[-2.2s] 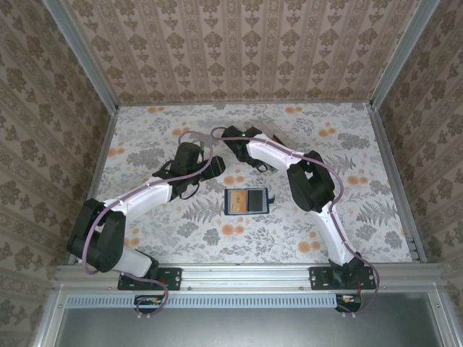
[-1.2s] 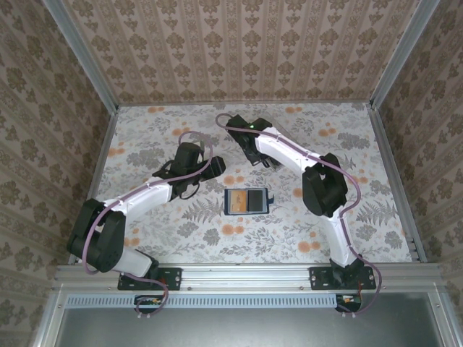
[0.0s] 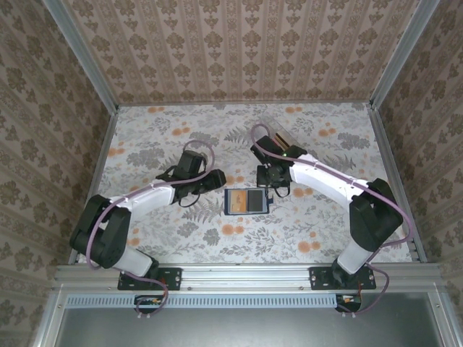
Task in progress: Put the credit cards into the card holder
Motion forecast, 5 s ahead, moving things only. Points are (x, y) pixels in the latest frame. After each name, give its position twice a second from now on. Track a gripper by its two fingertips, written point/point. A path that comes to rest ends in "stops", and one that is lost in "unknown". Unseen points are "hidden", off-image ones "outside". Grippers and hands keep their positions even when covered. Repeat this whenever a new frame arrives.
black credit card with gold chip: (267, 188) (267, 197) (265, 198) (262, 195) (254, 191) (250, 189) (262, 180) (253, 194) (250, 197) stops
robot's left gripper: (209, 184)/(223, 180) (216, 194)/(227, 190) (221, 199)/(228, 197) (222, 199)/(228, 197) (223, 199)/(228, 197) (223, 198)/(228, 196) (216, 196)/(226, 193) (221, 199)/(231, 196) stops
robot's right gripper: (268, 182)/(268, 182) (268, 192)/(269, 192) (266, 193)/(267, 193) (265, 189)/(265, 190) (258, 188)/(258, 188) (253, 188)/(254, 188) (266, 179)/(266, 179) (256, 194)/(256, 194) (253, 198)/(253, 198) (253, 195)/(253, 195) (251, 200)/(252, 200)

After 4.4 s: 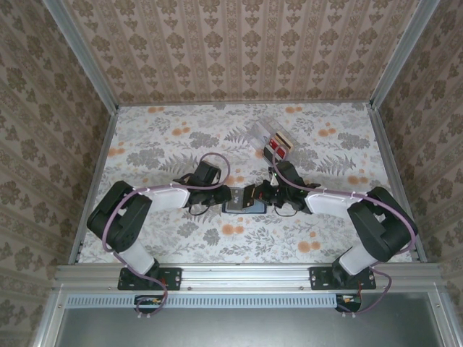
black credit card with gold chip: (250, 196) (247, 197) (245, 198) (242, 198) (239, 199) stops
robot's left gripper: (223, 198)/(229, 197) (224, 198)/(229, 197) (224, 198)/(230, 197) (224, 198)/(230, 196) (224, 198)/(230, 197) (224, 198)/(231, 196) (220, 197)/(232, 195) (207, 180)/(223, 177) (184, 165)/(207, 157) (203, 168)/(223, 159) (220, 169)/(239, 162)
robot's right gripper: (253, 196)/(253, 196) (252, 199)/(252, 199) (248, 199)/(248, 199) (242, 198)/(243, 198) (244, 200)/(247, 201) (242, 200)/(244, 201) (246, 189)/(251, 191) (261, 164)/(268, 164) (265, 149)/(273, 148) (266, 152)/(274, 150) (269, 152)/(276, 149)

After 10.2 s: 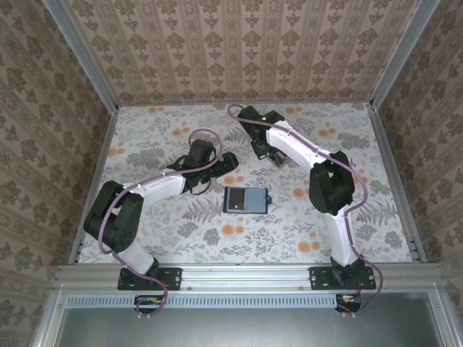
black credit card: (271, 158) (271, 158) (263, 166) (256, 168) (251, 166) (247, 165) (245, 163) (245, 161) (236, 176) (236, 191) (237, 197)
robot's left gripper: (214, 172)/(233, 162) (214, 173)/(233, 163) (215, 174)/(233, 165) (217, 173)/(233, 164) (223, 174)/(237, 165) (233, 172)/(240, 163) (238, 165)/(241, 161) (239, 161)/(239, 161) (232, 174)/(232, 174) (231, 191)/(231, 191) (233, 194)/(233, 194)
robot's right gripper: (273, 149)/(273, 149) (270, 154)/(270, 154) (265, 160)/(265, 160) (259, 166)/(259, 166) (251, 175)/(252, 175) (251, 166)/(251, 166) (251, 160)/(251, 160) (253, 160)/(253, 160) (255, 169)/(258, 171) (258, 193)/(259, 193) (273, 196)/(274, 196)

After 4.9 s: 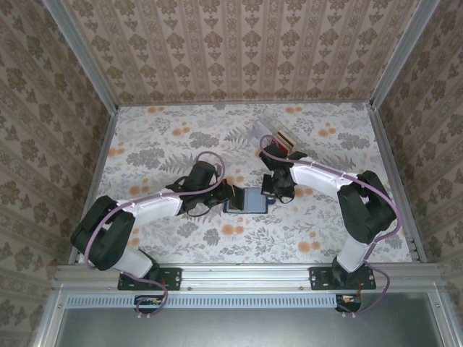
black credit card: (237, 197) (239, 196) (242, 196) (246, 197) (247, 198) stops
robot's left gripper: (232, 194)/(232, 194) (236, 193)/(236, 193) (238, 193)/(238, 193) (243, 195)/(243, 195) (243, 195)/(244, 195) (244, 195)/(244, 195) (246, 195)/(246, 195) (245, 196)/(245, 196) (244, 195)/(244, 195) (246, 196)/(247, 196) (243, 198)/(246, 197)
robot's right gripper: (271, 195)/(272, 195) (277, 203)/(278, 203) (277, 202)/(278, 202) (277, 202)/(278, 203) (278, 197)/(282, 198) (271, 194)/(272, 194) (275, 199)/(275, 199) stops

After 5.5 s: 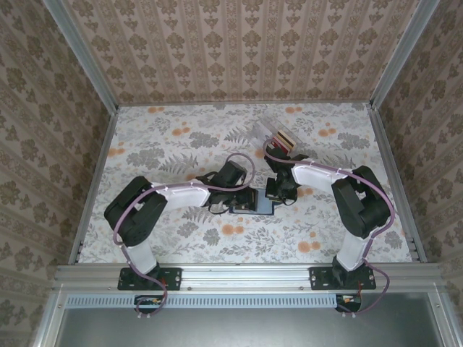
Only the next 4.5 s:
black credit card: (250, 200) (250, 200) (251, 200) (254, 200) (258, 201) (260, 202) (260, 201) (258, 200) stops
robot's left gripper: (247, 199)/(250, 199) (247, 199)/(251, 199) (242, 200)/(248, 199) (246, 199)/(247, 199) (251, 200)/(253, 200) (253, 202)/(257, 202) (251, 201)/(260, 200) (246, 199)/(255, 198) (240, 193)/(252, 193) (221, 188)/(234, 185)

